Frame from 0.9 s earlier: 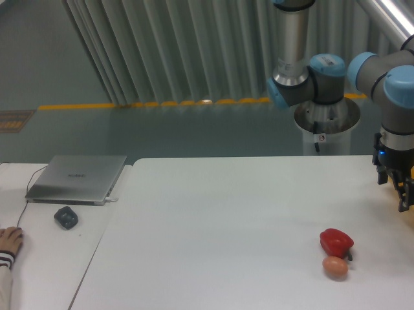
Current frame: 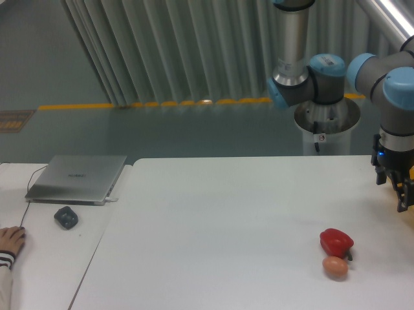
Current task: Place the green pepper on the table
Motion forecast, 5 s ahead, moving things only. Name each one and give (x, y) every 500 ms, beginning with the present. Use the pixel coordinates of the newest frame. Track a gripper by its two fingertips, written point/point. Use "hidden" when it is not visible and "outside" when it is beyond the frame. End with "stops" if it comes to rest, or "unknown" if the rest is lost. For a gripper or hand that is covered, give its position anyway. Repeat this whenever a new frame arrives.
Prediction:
gripper: (401, 209)/(381, 184) (401, 209)/(379, 184) (391, 215)/(366, 191) (391, 219)/(366, 195) outside/(405, 180) outside outside outside outside outside outside

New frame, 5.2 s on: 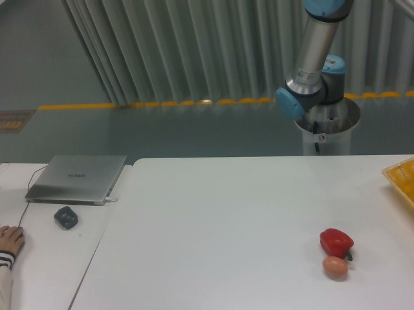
green pepper: hidden hidden (413, 163) (382, 177) (354, 196) (345, 211) (338, 222) stops
red pepper: (336, 243) (336, 243) (336, 243) (336, 243) (336, 243) (336, 243) (335, 253) stops
brown egg: (335, 267) (335, 267) (335, 267) (335, 267) (335, 267) (335, 267) (329, 277) (311, 289) (294, 294) (285, 297) (282, 297)
gripper: outside outside outside (380, 181)/(380, 162) (355, 205)/(351, 185) (347, 219)/(343, 198) (345, 230)/(340, 203) (347, 228)/(341, 200) (370, 210)/(358, 184) (397, 221)/(379, 194) outside

